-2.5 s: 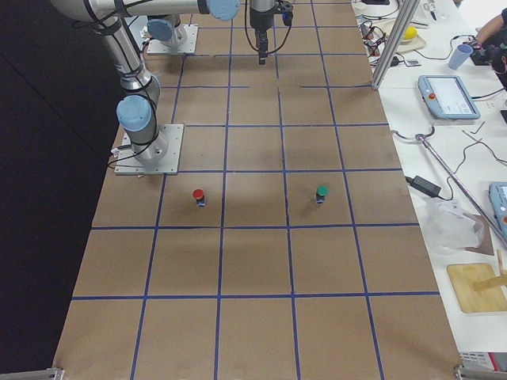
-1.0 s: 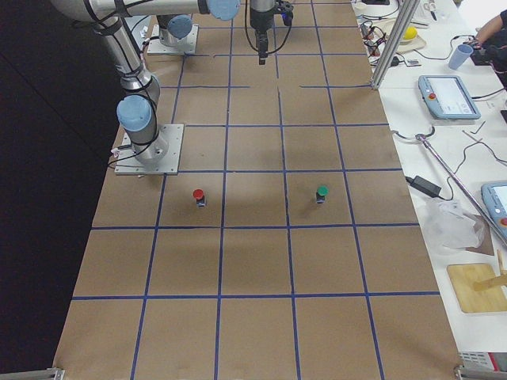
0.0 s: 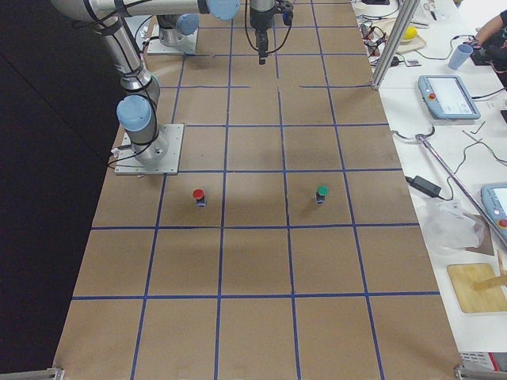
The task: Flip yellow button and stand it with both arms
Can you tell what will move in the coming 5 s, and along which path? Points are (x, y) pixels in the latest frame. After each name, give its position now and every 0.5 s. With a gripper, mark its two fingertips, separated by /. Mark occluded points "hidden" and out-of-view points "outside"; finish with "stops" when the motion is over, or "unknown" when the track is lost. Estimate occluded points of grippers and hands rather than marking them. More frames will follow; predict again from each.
robot's left gripper: (255, 2)/(256, 9) (256, 2)/(259, 9) (256, 3)/(259, 10) (257, 5)/(258, 8) outside outside (271, 2)/outside (270, 1)/outside (262, 0)/outside outside outside
robot's right gripper: (259, 48)/(262, 64) (259, 48)/(262, 64) (259, 48)/(262, 64) (260, 48)/(262, 64) (260, 48)/(262, 64) (261, 49)/(263, 64) (269, 49)/(270, 66) (276, 39)/(268, 64) (285, 2)/(272, 28) outside/(272, 20) outside/(268, 14)

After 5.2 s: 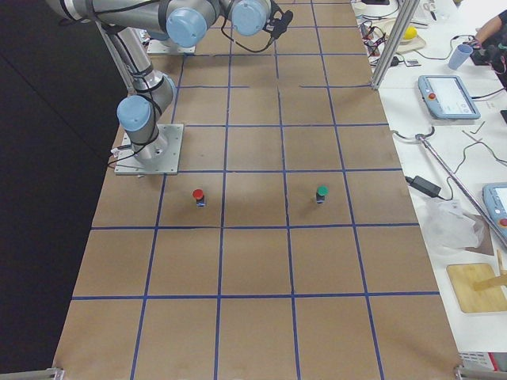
yellow push button: hidden hidden hidden hidden hidden hidden hidden hidden hidden (237, 49) (241, 91)
robot's left gripper: outside outside outside outside outside outside outside outside (260, 10)/outside (270, 17)/(268, 7) (279, 3)/(279, 7)
robot's right gripper: outside/(262, 11) outside/(252, 12) outside/(248, 8) outside/(245, 2) outside outside outside outside (247, 7)/(242, 17) (235, 47)/(233, 57) (236, 95)/(238, 103)

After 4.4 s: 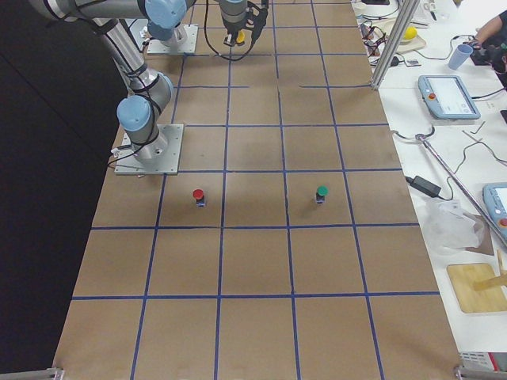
yellow push button: (236, 39) (240, 80) (244, 121) (248, 163) (252, 183) (254, 196) stops
robot's left gripper: (266, 16)/(264, 2) (279, 10)/(278, 10) outside outside stops
robot's right gripper: (238, 35)/(234, 45) (236, 84)/(236, 93) (237, 122)/(240, 130) (243, 157)/(249, 163) (250, 185)/(256, 191) (248, 191)/(254, 198) (249, 192)/(247, 201) (248, 194)/(244, 203) (252, 190)/(248, 198) (254, 187)/(249, 199) (260, 179)/(253, 198)

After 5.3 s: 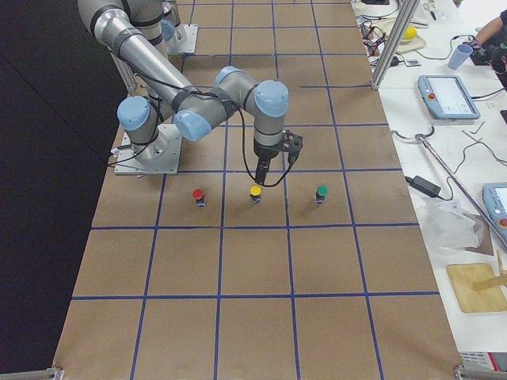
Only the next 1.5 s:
robot's right gripper: (267, 162)/(261, 184) (282, 101)/(282, 121) (281, 56)/(284, 72) (281, 39)/(286, 55)

